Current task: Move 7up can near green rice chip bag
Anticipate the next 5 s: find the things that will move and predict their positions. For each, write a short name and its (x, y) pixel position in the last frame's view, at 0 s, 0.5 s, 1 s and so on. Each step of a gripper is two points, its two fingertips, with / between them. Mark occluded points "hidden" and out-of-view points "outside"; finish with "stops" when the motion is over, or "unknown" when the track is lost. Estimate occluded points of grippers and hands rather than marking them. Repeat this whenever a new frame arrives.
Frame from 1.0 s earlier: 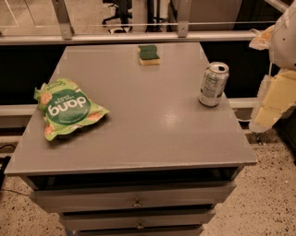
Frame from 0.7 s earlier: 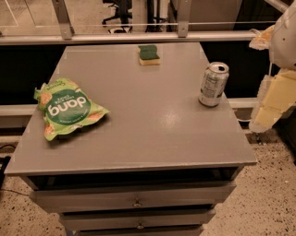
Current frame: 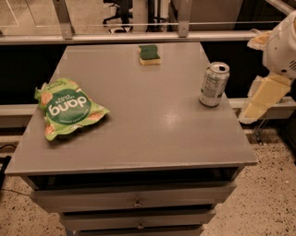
silver 7up can: (214, 85) (214, 85) (214, 85) (214, 84) (213, 83) (213, 74) (211, 69) (202, 70) (178, 68) (144, 70) (125, 76)
white gripper with yellow fingers: (242, 119)/(249, 44) (229, 107)/(244, 45) (218, 102)/(237, 50) (208, 96)/(227, 57) (200, 87)/(212, 66) (199, 77)/(210, 57) (197, 73)/(208, 53) (188, 73)/(199, 53) (165, 71)/(176, 51) (131, 72)/(141, 53) (112, 78)/(121, 59)

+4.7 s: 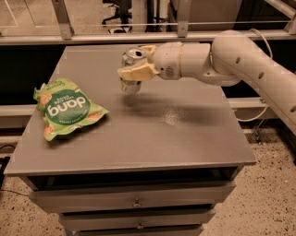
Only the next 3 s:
silver 7up can: (133, 71) (120, 78) (108, 86) (107, 86) stops
white gripper with yellow fingers: (120, 72)/(129, 54) (108, 81)/(117, 61) (96, 89)/(104, 68) (94, 90)/(103, 68) (101, 96)/(112, 61) (116, 100)/(130, 50) (142, 92)/(156, 40)

